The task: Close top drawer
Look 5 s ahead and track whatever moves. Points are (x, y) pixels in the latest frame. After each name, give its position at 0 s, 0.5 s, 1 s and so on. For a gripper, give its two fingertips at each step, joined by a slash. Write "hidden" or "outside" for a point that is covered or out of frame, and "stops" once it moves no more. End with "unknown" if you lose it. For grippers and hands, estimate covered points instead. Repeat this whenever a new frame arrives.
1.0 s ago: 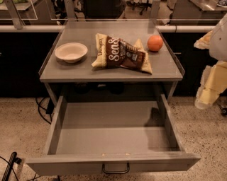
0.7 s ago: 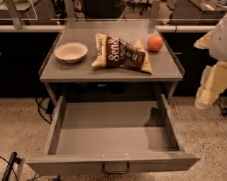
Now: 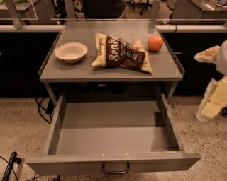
white gripper with yellow fingers: (195, 57)/(200, 119) (189, 85)/(192, 125) (185, 118)/(187, 130) (184, 121)/(186, 127) (182, 128)/(184, 133) (170, 152)/(172, 157) (153, 165)/(154, 169) (145, 167)/(146, 171) stops

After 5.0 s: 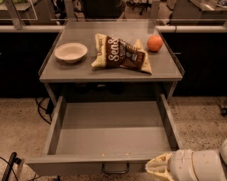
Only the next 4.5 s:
gray drawer with metal handle: (113, 132) (113, 130) (113, 124) (112, 114) (112, 109) (112, 105) (112, 104) (112, 104) (112, 98) (112, 92)
white gripper with yellow fingers: (146, 166)/(146, 170) (146, 162)/(146, 173) (146, 151)/(144, 180) (139, 142)/(136, 155) (133, 135)/(133, 138) (133, 130)/(133, 132) (133, 127)/(133, 134) (134, 125)/(132, 138) (137, 114)/(132, 145) (137, 104)/(131, 136)

